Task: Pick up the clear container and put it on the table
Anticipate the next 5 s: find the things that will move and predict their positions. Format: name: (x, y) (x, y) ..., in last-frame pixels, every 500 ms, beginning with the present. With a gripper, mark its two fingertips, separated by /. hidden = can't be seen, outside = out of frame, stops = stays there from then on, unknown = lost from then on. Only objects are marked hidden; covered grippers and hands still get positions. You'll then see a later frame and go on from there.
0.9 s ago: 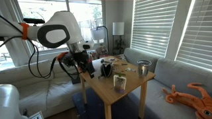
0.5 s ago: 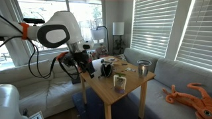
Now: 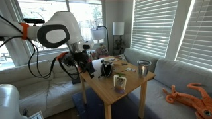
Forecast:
clear plastic container: hidden hidden hidden hidden hidden (83, 60) (83, 60) (83, 60) (83, 60) (83, 60) (86, 56)
gripper: (93, 77)/(86, 73) (93, 77)/(86, 73) (93, 77)/(86, 73) (93, 77)/(86, 73) (97, 69)/(89, 66) (100, 58)/(90, 58) (99, 56)/(89, 56) (91, 52)/(83, 51) (91, 55)/(84, 53) (88, 57)/(86, 56) (88, 54)/(87, 54)

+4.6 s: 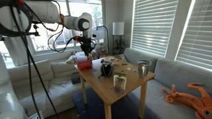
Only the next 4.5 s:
clear plastic container: (83, 60) (86, 54) (90, 49) (95, 45) (105, 48) (115, 50) (123, 53) (124, 56) (125, 60) (125, 61)
gripper: (88, 56)/(86, 56) (88, 52)/(87, 51) (89, 36)/(89, 36) (95, 38)/(95, 38) (116, 43)/(116, 43) (125, 50)/(125, 49) (124, 50)/(124, 50) (126, 55)/(126, 54) (128, 58)/(127, 57) (132, 46)/(128, 43)

